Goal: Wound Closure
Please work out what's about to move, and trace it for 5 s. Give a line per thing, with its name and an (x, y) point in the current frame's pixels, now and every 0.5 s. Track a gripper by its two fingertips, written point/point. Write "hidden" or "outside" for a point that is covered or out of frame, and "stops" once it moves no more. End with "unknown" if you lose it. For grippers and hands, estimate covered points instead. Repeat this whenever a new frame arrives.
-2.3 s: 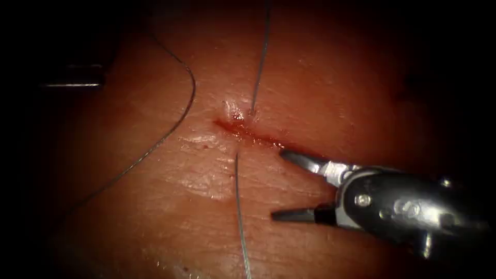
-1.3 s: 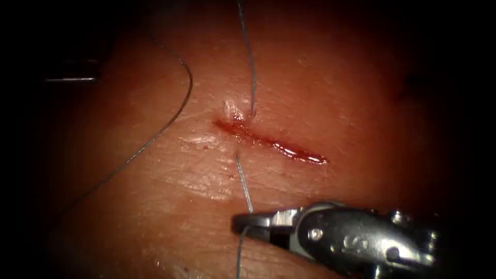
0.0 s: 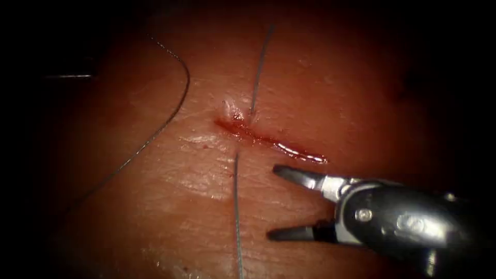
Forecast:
blue suture thread: (208, 151) (206, 149) (203, 148) (197, 159) (216, 174) (231, 179) stops
curved suture needle: hidden hidden hidden hidden (172, 88) (175, 90) (179, 92) (184, 94) (186, 94) (185, 94) (181, 92)
left gripper: (93, 61)/(92, 74) (121, 49)/(121, 61) (130, 31)/(131, 78) outside (150, 47)/(156, 81) (164, 58)/(169, 89) (187, 77)/(190, 102) (210, 95)/(212, 115) (219, 109)/(220, 126) (219, 119)/(220, 135) (217, 128)/(217, 143)
right gripper: (274, 169)/(267, 235) (261, 159)/(253, 219) (261, 157)/(253, 215) (263, 158)/(255, 217) (262, 160)/(253, 220) (260, 159)/(250, 221) (259, 156)/(249, 220) stops

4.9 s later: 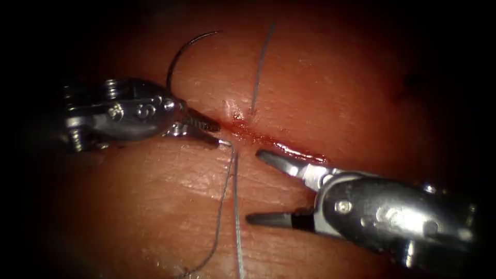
blue suture thread: (232, 181) (230, 179) (221, 178) (190, 170) (211, 164) (217, 163) stops
curved suture needle: (184, 93) (168, 90) (141, 81) hidden hidden hidden hidden hidden hidden hidden hidden
left gripper: (219, 127)/(219, 143) (212, 130)/(209, 143) (184, 120)/(181, 132) outside (120, 4)/(122, 64) (180, 16)/(188, 97) (212, 64)/(217, 141) (235, 124)/(218, 207) (256, 195)/(227, 250) (273, 258)/(239, 278) (266, 275)/(251, 278)
right gripper: (257, 154)/(246, 219) (257, 155)/(247, 220) (257, 155)/(247, 220) (257, 154)/(246, 219) (262, 153)/(250, 218) (265, 153)/(252, 218) (280, 162)/(266, 228) (290, 166)/(274, 233) (298, 165)/(282, 232) (304, 164)/(289, 231) (306, 164)/(291, 230)

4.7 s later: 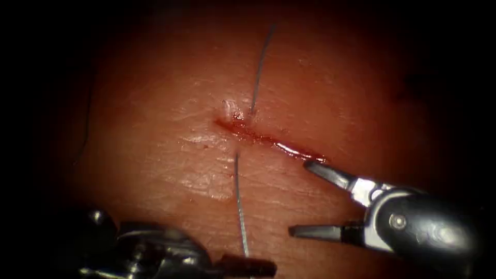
blue suture thread: (217, 163) (215, 163) (206, 163) (206, 163) (207, 163) (214, 163) (233, 155) (248, 149) (250, 146) (250, 146) (237, 146)
left gripper: (276, 268)/(244, 278) (260, 278)/(256, 278) (253, 246)/(250, 254) (254, 241)/(251, 250) (255, 239)/(251, 248) (261, 232)/(244, 256) (280, 191)/(210, 277) (286, 177)/(221, 265) (300, 182)/(244, 260) (320, 210)/(264, 276) (280, 208)/(245, 253)
right gripper: (305, 164)/(290, 231) (307, 164)/(292, 230) (277, 178)/(273, 213) (226, 145)/(223, 199) (191, 136)/(190, 179) (195, 151)/(195, 160) (221, 134)/(221, 142) (234, 104)/(234, 112) (233, 100)/(233, 109) (233, 100)/(233, 109) (237, 101)/(237, 111)

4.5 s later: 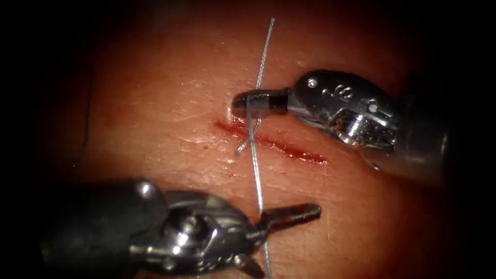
blue suture thread: (250, 146) (237, 146) (224, 147) (186, 140) (165, 137) (170, 139) (180, 143) (189, 146) (205, 139) (213, 136) (210, 136)
left gripper: (320, 210)/(264, 276) (280, 208)/(245, 253) (240, 207)/(226, 230) (177, 172)/(172, 187) (148, 152)/(144, 167) (159, 155)/(155, 170) (175, 157)/(171, 172) (191, 158)/(186, 174) (211, 125)/(171, 216) (228, 164)/(184, 242) (237, 231)/(225, 253)
right gripper: (233, 100)/(233, 109) (237, 101)/(237, 111) (242, 103)/(242, 113) (247, 95)/(243, 131) (247, 70)/(240, 125) (221, 60)/(215, 106) (181, 64)/(178, 95) (141, 69)/(142, 84) (166, 58)/(167, 67) (185, 53)/(186, 62) (185, 53)/(186, 62)

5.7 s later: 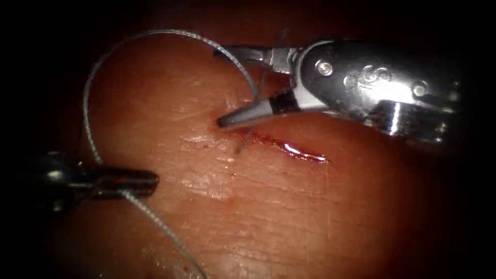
blue suture thread: (171, 124) (176, 122) (206, 121) (232, 134) (223, 137) (216, 143) (213, 139) (218, 139) (231, 138) (236, 138) (233, 143)
left gripper: (159, 178)/(156, 191) (168, 165)/(164, 178) (215, 149)/(210, 163) (277, 169)/(270, 182) (268, 165)/(261, 178) (270, 167)/(264, 180) (258, 165)/(253, 178) (260, 165)/(254, 178) (266, 173)/(259, 186) (259, 186)/(252, 201) (241, 140)/(234, 158)
right gripper: (215, 52)/(218, 123) (225, 26)/(220, 85) (214, 43)/(214, 52) (170, 62)/(170, 71) (158, 83)/(158, 93) (120, 73)/(120, 82) (138, 74)/(138, 86) (139, 71)/(138, 93) (133, 39)/(125, 91) (179, 36)/(164, 83) (175, 74)/(168, 105)

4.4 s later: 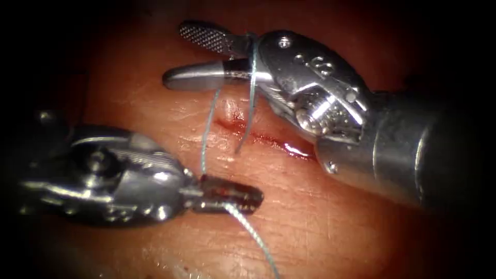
blue suture thread: (236, 137) (233, 142) (230, 147) (245, 126) (260, 121) (259, 127) (259, 134) (253, 132) (245, 129) (241, 124) (241, 117)
left gripper: (263, 195)/(256, 210) (245, 149)/(238, 167) (227, 103)/(219, 123) (243, 29)/(236, 49) (284, 6)/(279, 25) (274, 21)/(270, 37) (264, 36)/(261, 49) (235, 49)/(233, 60) (213, 56)/(211, 68) (205, 48)/(203, 60) (201, 31)/(200, 45)
right gripper: (180, 29)/(164, 79) (176, 67)/(167, 100) (172, 105)/(171, 122) (161, 132)/(160, 147) (158, 112)/(152, 171) (164, 112)/(161, 174) (170, 113)/(170, 176) (181, 98)/(180, 154) (185, 83)/(184, 135) (184, 83)/(184, 132) (183, 91)/(182, 138)

